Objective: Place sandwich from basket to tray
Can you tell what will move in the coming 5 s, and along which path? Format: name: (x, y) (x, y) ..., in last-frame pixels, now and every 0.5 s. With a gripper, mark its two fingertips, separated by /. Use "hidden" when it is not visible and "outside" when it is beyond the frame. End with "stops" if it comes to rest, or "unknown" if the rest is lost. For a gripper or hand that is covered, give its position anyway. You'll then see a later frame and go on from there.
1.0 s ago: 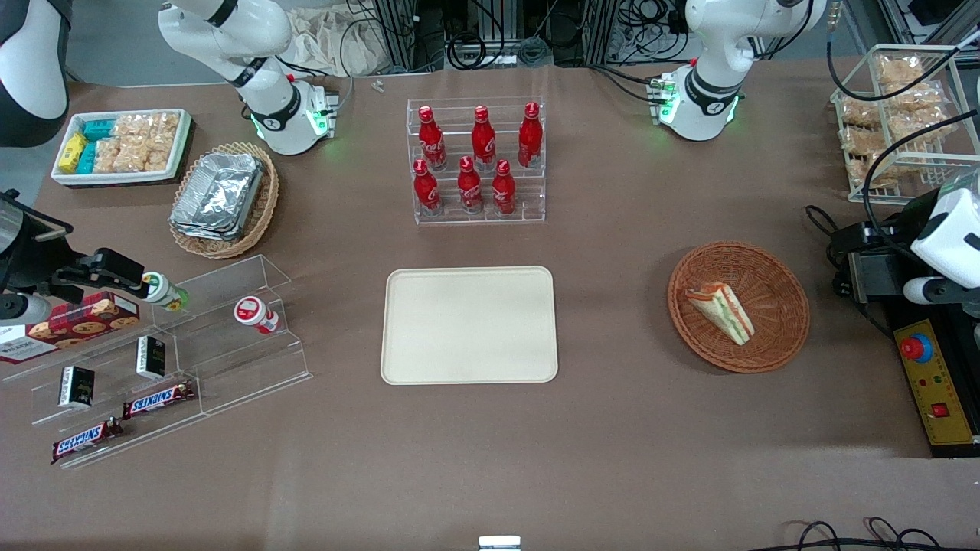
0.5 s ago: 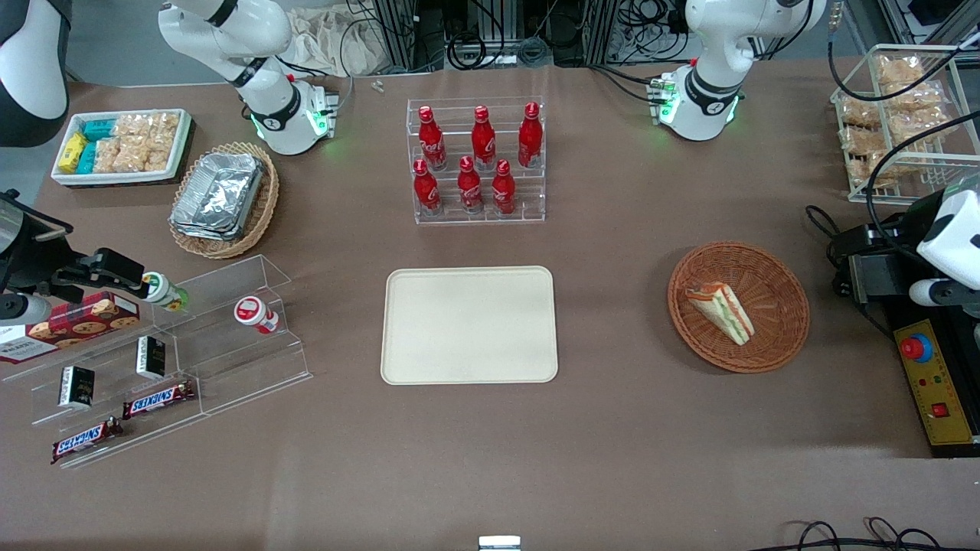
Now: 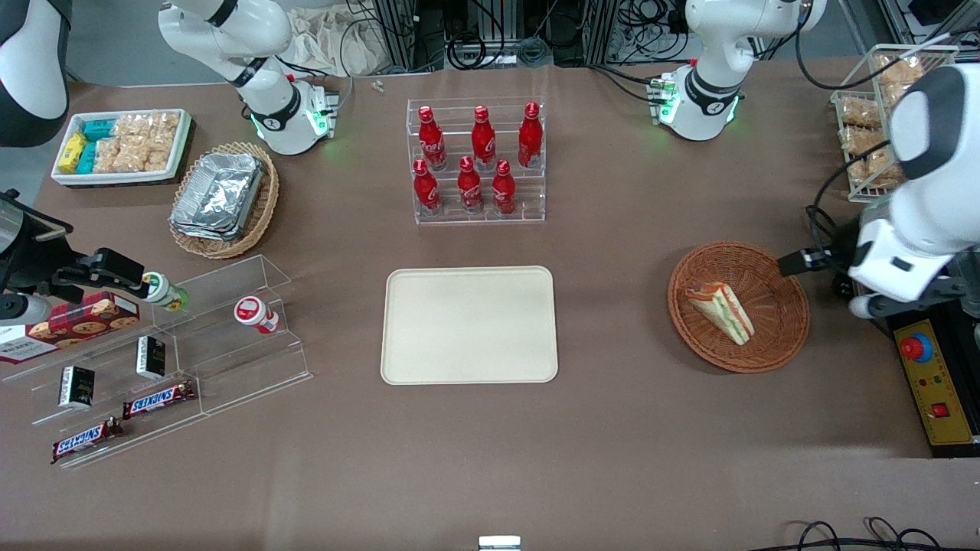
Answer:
wrapped triangular sandwich: (723, 311) (723, 311) (723, 311) (723, 311) (724, 312) (734, 299) (758, 283) (704, 276) (620, 284) (550, 306) (531, 316)
gripper: (785, 273)/(838, 259) (729, 273)/(772, 254) (713, 280)/(750, 260) (706, 299)/(738, 278) (714, 297)/(728, 287) (731, 285)/(735, 282) (761, 261)/(766, 258) (710, 253)/(716, 251) (617, 243)/(622, 242) (547, 276)/(552, 276) (527, 291)/(532, 291)

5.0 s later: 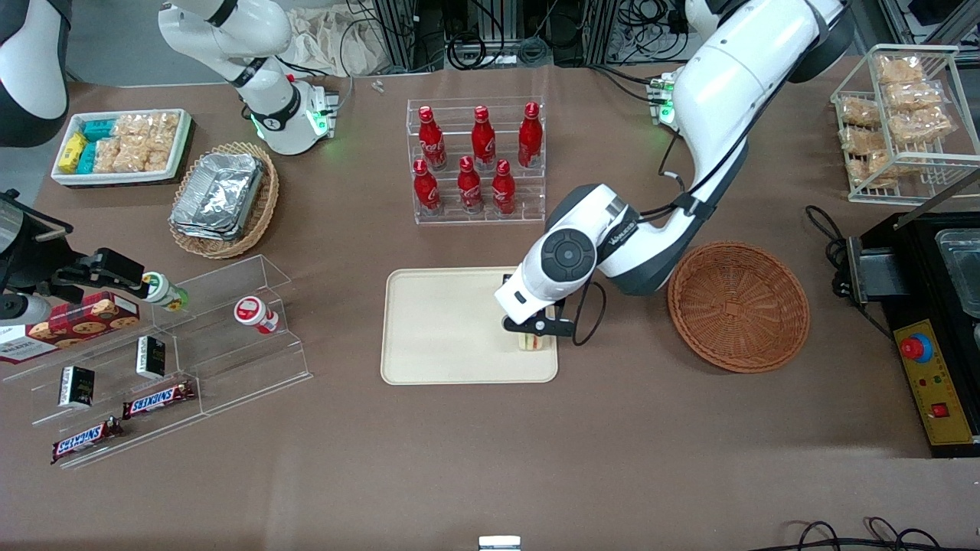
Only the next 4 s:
gripper: (528, 292)/(533, 292) (525, 300)/(535, 300) (541, 303)/(582, 302) (635, 284)/(689, 282) (729, 273)/(788, 275) (772, 274)/(830, 273) (796, 270)/(857, 264) (808, 274)/(868, 266) (819, 280)/(877, 270)

